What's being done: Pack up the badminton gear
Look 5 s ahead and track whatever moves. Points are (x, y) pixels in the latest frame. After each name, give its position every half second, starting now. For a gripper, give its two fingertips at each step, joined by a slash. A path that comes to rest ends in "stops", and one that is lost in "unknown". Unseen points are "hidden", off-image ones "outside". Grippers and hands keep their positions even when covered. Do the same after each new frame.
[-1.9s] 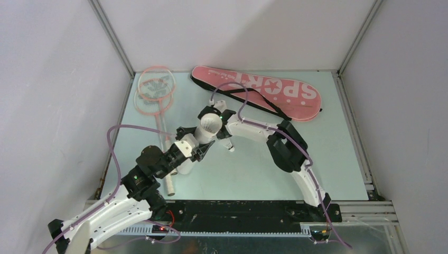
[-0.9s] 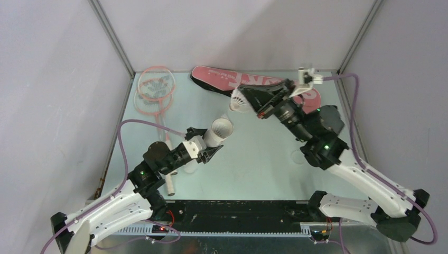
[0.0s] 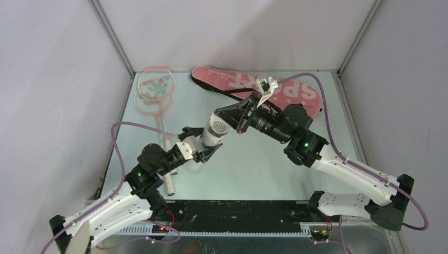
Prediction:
white shuttlecock: (218, 125) (216, 129) (219, 133) (219, 137) (218, 137) (219, 135) (217, 133) (214, 134) (212, 135) (215, 135) hidden
white shuttlecock: hidden hidden (226, 121) hidden hidden (226, 121) (226, 121) (227, 122) (227, 123) (236, 114) (237, 114)
robot's right gripper: (215, 110)/(215, 110) (212, 117)/(219, 108) (223, 123)/(240, 107) (221, 132)/(239, 117) (212, 132)/(230, 117) (229, 122)/(246, 103) (242, 90)/(264, 92) (216, 102)/(234, 103) (222, 114)/(229, 113) (232, 111)/(232, 111) (254, 84)/(254, 84)

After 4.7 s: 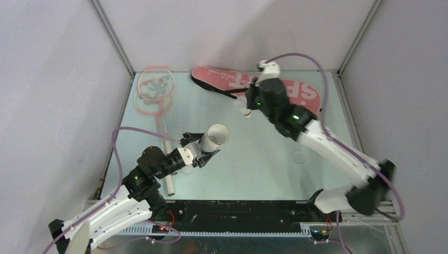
white shuttlecock: (242, 107) (233, 119) (224, 132) (225, 134) (228, 135) (228, 136) (228, 136) (228, 136) stops
clear round tube lid: (299, 156) (299, 156) (299, 156) (299, 156) (299, 156) (299, 156) (299, 156) (299, 156) (299, 156) (293, 155) (279, 152)
robot's left gripper: (212, 134)/(220, 149) (217, 133)/(224, 148) (218, 133)/(225, 147) (220, 133)/(227, 148) (222, 135)/(228, 150) (223, 137)/(228, 153) (223, 137)/(228, 152) (222, 136)/(228, 152) (222, 135)/(227, 150) stops
robot's right gripper: (246, 93)/(246, 93) (236, 95)/(236, 95) (218, 118)/(218, 118) (227, 123)/(238, 107) (236, 135)/(251, 119) (224, 136)/(241, 123) (226, 136)/(241, 121) (271, 110)/(294, 107) (286, 142)/(302, 147) (288, 151)/(295, 153) (285, 148)/(285, 148)

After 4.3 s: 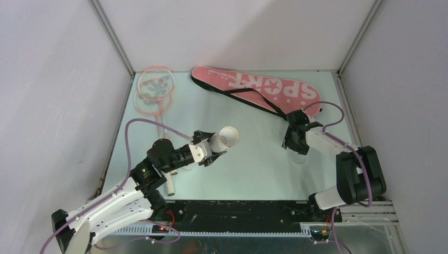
clear round tube lid: (299, 156) (285, 153) (271, 150) (257, 147) (243, 143) (238, 143) (240, 149) (255, 170) (265, 183) stops
robot's left gripper: (220, 135)/(226, 150) (219, 135)/(226, 150) (221, 135)/(227, 150) (227, 139)/(231, 154) (227, 139)/(230, 155) (227, 140)/(230, 156) (228, 141)/(230, 157) (228, 140)/(231, 156) (225, 137)/(230, 152) stops
robot's right gripper: (287, 148)/(299, 152) (288, 150)/(288, 150) (275, 135)/(275, 135) (247, 142)/(247, 141) (237, 145)/(237, 145) (233, 148)/(234, 147) (232, 150)/(235, 144) (235, 146)/(238, 135) (262, 133)/(278, 130) (255, 176)/(266, 173) (256, 181)/(259, 180)

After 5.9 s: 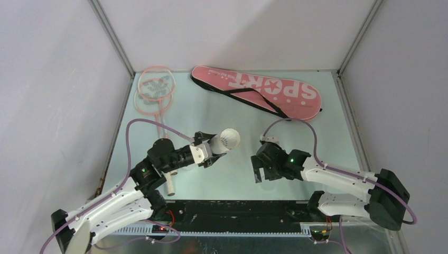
white shuttlecock: (229, 139) (228, 139) (228, 139) (228, 139) (233, 139) (233, 141) (233, 143) (232, 145) (232, 146) (232, 148) (232, 150)
clear round tube lid: (269, 182) (267, 182) (261, 174) (250, 150) (244, 124) (243, 126) (242, 129) (242, 132) (241, 135) (240, 138) (240, 141)
robot's left gripper: (221, 137)/(226, 152) (221, 137)/(226, 152) (220, 137)/(226, 152) (221, 138)/(226, 153) (229, 139)/(233, 155) (234, 131)/(239, 146) (232, 135)/(236, 151) stops
robot's right gripper: (256, 178)/(276, 174) (259, 184)/(274, 181) (252, 173)/(263, 172) (249, 155)/(251, 150) (245, 130)/(243, 116) (231, 130)/(230, 115) (228, 128)/(228, 112) (227, 134)/(228, 116) (228, 134)/(230, 113) (228, 134)/(231, 112) (225, 130)/(231, 108)

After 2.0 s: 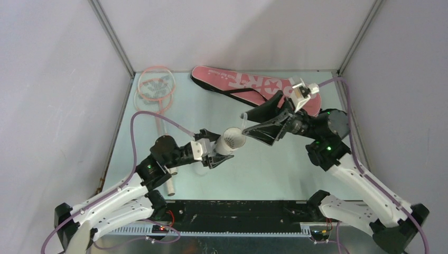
white shuttlecock: (233, 139) (233, 141) (233, 143) (232, 145) (232, 146) (232, 148) (232, 150) (232, 152) (231, 154) (231, 156) (231, 158)
clear round tube lid: (244, 123) (243, 126) (242, 129) (242, 132) (241, 135) (240, 138) (240, 141) (239, 144) (238, 147) (238, 150) (237, 153)
robot's left gripper: (230, 138)/(234, 154) (234, 131)/(239, 146) (232, 135)/(236, 151) stops
robot's right gripper: (242, 129)/(241, 115) (231, 130)/(230, 114) (228, 128)/(228, 112) (227, 134)/(228, 116) (228, 134)/(230, 113) (228, 134)/(231, 112) (225, 129)/(231, 108) (229, 113)/(241, 95) (233, 130)/(248, 113) (227, 134)/(242, 119) (228, 129)/(243, 112)

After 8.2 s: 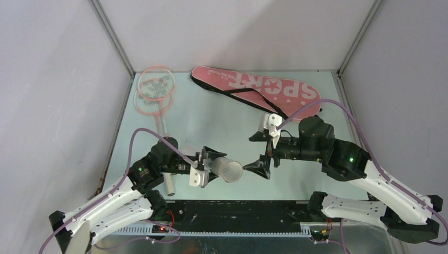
white shuttlecock: (230, 170) (230, 169) (230, 168) (230, 167) (230, 166) (230, 165) (230, 164) (230, 163) stops
clear round tube lid: (233, 172) (233, 171) (233, 170) (233, 169) (234, 167) (234, 166) (234, 165) (234, 164) stops
robot's left gripper: (226, 157)/(225, 173) (227, 154)/(225, 170) (228, 153)/(226, 169) (228, 153)/(226, 169) (228, 150)/(227, 166) (228, 144)/(229, 161) (227, 146)/(228, 162) (227, 146)/(228, 163) (226, 147)/(227, 164) stops
robot's right gripper: (243, 166)/(248, 140) (248, 186)/(245, 161) (240, 185)/(236, 171) (237, 177)/(237, 177) (246, 176)/(246, 176) (239, 162)/(239, 162) (236, 165)/(236, 165) (235, 167)/(235, 167) (236, 170)/(235, 166) (234, 175)/(233, 159) (231, 179)/(230, 154)

